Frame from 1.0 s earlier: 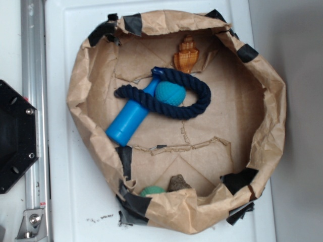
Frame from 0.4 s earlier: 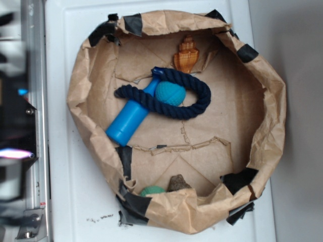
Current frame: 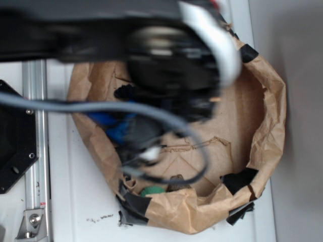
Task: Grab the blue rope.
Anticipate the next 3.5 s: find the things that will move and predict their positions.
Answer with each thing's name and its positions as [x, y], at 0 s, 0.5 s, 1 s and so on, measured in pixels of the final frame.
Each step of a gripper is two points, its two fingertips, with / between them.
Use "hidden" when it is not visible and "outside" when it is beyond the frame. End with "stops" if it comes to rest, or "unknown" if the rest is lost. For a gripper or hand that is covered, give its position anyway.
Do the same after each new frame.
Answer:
dark blue rope: [171, 96] hidden hidden hidden [164, 73] [158, 75] [155, 108] [148, 117]
teal textured ball: [170, 93] hidden hidden hidden hidden [169, 81] [161, 116] hidden
black robot gripper: [149, 86]/[189, 91] [166, 92]/[204, 97] [172, 87]/[207, 93] [180, 82]/[197, 85] [174, 73]/[186, 75] [180, 61]/[193, 63] [167, 94]/[181, 96] [152, 105]/[168, 107]

